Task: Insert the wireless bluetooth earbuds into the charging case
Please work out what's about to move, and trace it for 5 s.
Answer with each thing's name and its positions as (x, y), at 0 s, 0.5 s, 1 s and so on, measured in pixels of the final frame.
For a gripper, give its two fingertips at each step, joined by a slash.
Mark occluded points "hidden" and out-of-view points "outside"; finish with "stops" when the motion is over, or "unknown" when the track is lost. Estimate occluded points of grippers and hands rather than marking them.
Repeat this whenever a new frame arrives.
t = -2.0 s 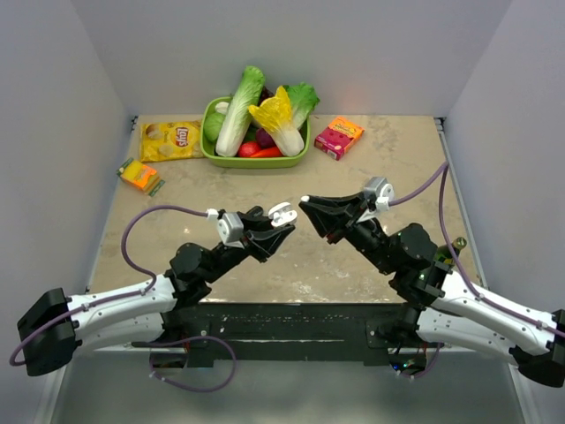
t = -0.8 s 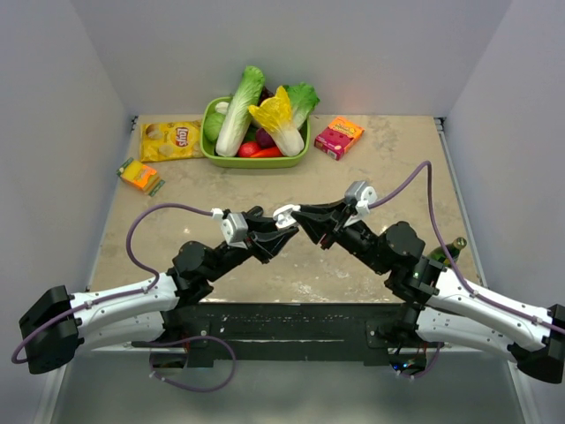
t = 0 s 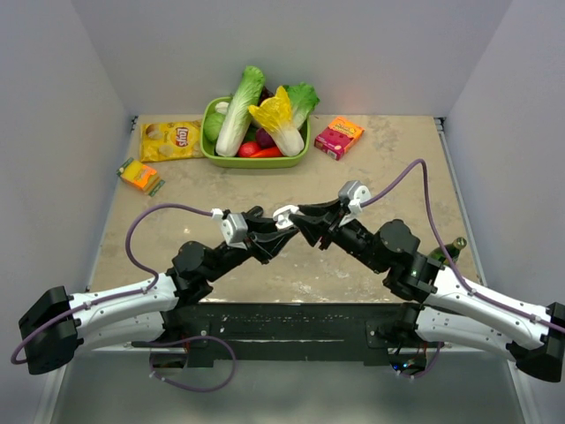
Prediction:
white earbud: (293, 211) (290, 216) (290, 219) (290, 221) (291, 224) (291, 225) (291, 227) hidden hidden hidden (291, 228)
robot's right gripper: (289, 215)/(296, 207) (290, 215)/(306, 199) (299, 199)/(319, 183) (300, 209)/(320, 193) (294, 213)/(314, 196) (296, 213)/(315, 196) (291, 218)/(315, 197) (285, 219)/(309, 198) (286, 220)/(312, 200) (289, 218)/(315, 199) (291, 216)/(318, 198)

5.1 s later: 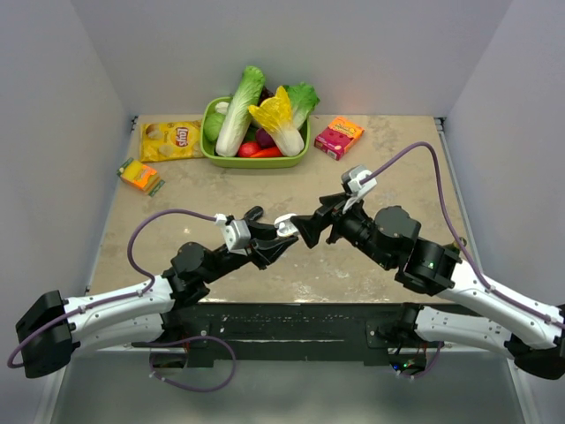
robot's right gripper: (292, 216)/(319, 198) (297, 216)/(324, 198) (305, 212)/(335, 198) (303, 216)/(331, 200) (300, 221)/(326, 203) (290, 222)/(314, 204) (286, 226)/(310, 211) (281, 229)/(306, 214) stops

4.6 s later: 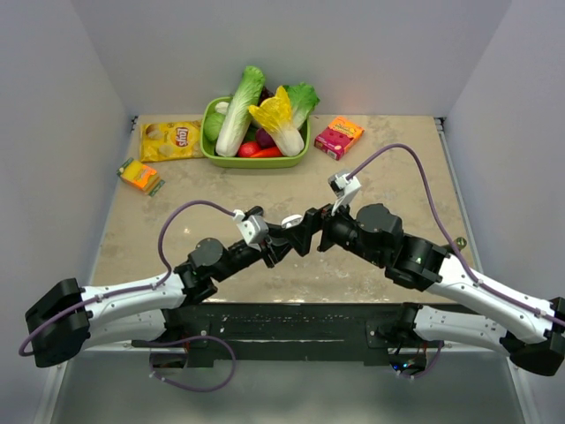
robot's right gripper: (281, 232)/(305, 218) (283, 232)/(306, 218) (278, 238)/(300, 223) (284, 235)/(305, 219) (283, 234)/(306, 219) (282, 234)/(305, 219) (281, 233)/(304, 219) (279, 236)/(301, 221) (287, 219)/(316, 207) (289, 218)/(318, 207) (291, 218)/(321, 208)

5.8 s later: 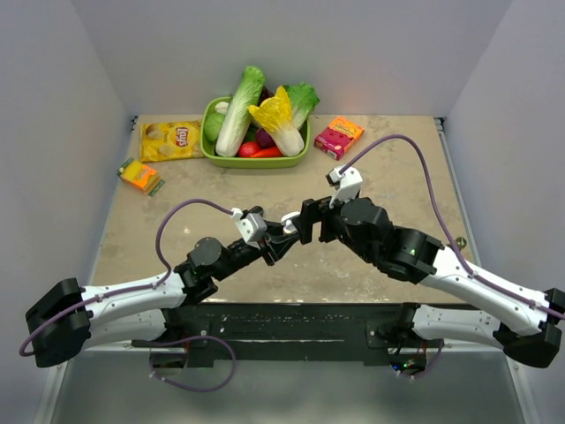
white charging case: (292, 223) (292, 223) (294, 228) (296, 234) (298, 239) (298, 240) (300, 243) (300, 246) (300, 247) (296, 238) (295, 237)
robot's left gripper: (296, 226)/(302, 233) (296, 225)/(301, 232) (299, 229)/(303, 237) (303, 238)/(307, 246) (305, 241)/(308, 250) (304, 242)/(308, 250) (304, 242)/(307, 251) (305, 250)/(307, 260) (305, 250)/(307, 259) (301, 244)/(303, 254) (298, 237)/(301, 246)
robot's right gripper: (293, 219)/(323, 208) (291, 225)/(319, 211) (294, 221)/(323, 209) (299, 215)/(328, 202) (294, 226)/(322, 209) (295, 229)/(323, 212) (303, 227)/(331, 211) (301, 227)/(324, 214) (297, 234)/(312, 221) (296, 235)/(310, 223) (303, 241)/(320, 224)

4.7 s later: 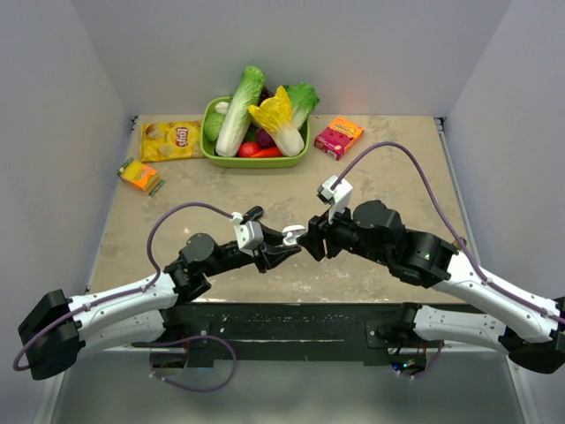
white charging case: (294, 235) (297, 238) (294, 241) (299, 239) hidden hidden hidden (298, 231) (296, 225) (293, 217) (290, 209)
robot's left gripper: (298, 238)/(301, 247) (299, 239)/(302, 249) (300, 247)/(301, 256) (304, 244)/(306, 252) (309, 241)/(311, 249) (308, 239)/(310, 246) (307, 236)/(309, 244) (306, 235)/(309, 242) (303, 229)/(307, 236) (297, 221)/(303, 227) (291, 214)/(297, 219)
robot's right gripper: (297, 239)/(310, 227) (312, 228)/(319, 221) (309, 219)/(321, 206) (294, 223)/(307, 213) (296, 230)/(311, 222) (297, 235)/(309, 229) (294, 232)/(306, 227) (296, 228)/(303, 226) (296, 224)/(301, 223) (292, 218)/(297, 217) (288, 212)/(293, 212)

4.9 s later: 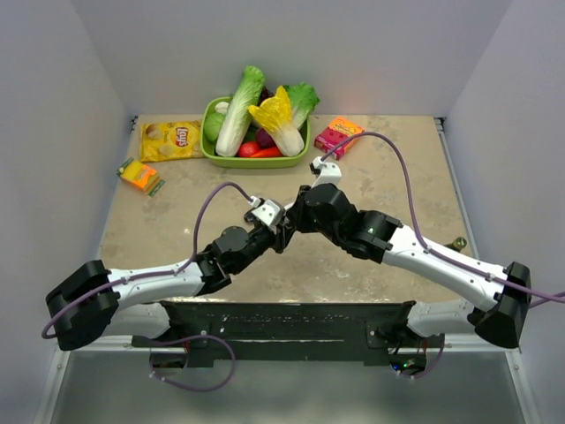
white charging case: (290, 210) (288, 206) (284, 203) (284, 208) (295, 232) (297, 246) (296, 245) (295, 230) (297, 219) stops
white earbud: hidden hidden hidden (288, 209) (300, 235) (303, 251) hidden hidden hidden hidden hidden
robot's left gripper: (292, 215)/(298, 220) (288, 210)/(295, 214) (279, 204)/(287, 207) (284, 208)/(292, 213) (301, 238)/(303, 247) (301, 249)/(302, 258) (300, 243)/(302, 252) (299, 227)/(305, 231) (294, 223)/(300, 225) (272, 221)/(291, 226) (236, 206)/(263, 200)
robot's right gripper: (289, 213)/(293, 213) (286, 209)/(291, 209) (283, 209)/(295, 210) (297, 201)/(315, 201) (315, 202)/(337, 195) (298, 218)/(316, 208) (298, 232)/(314, 221) (316, 227)/(337, 221) (315, 234)/(336, 227) (315, 234)/(337, 227) (315, 233)/(344, 226)

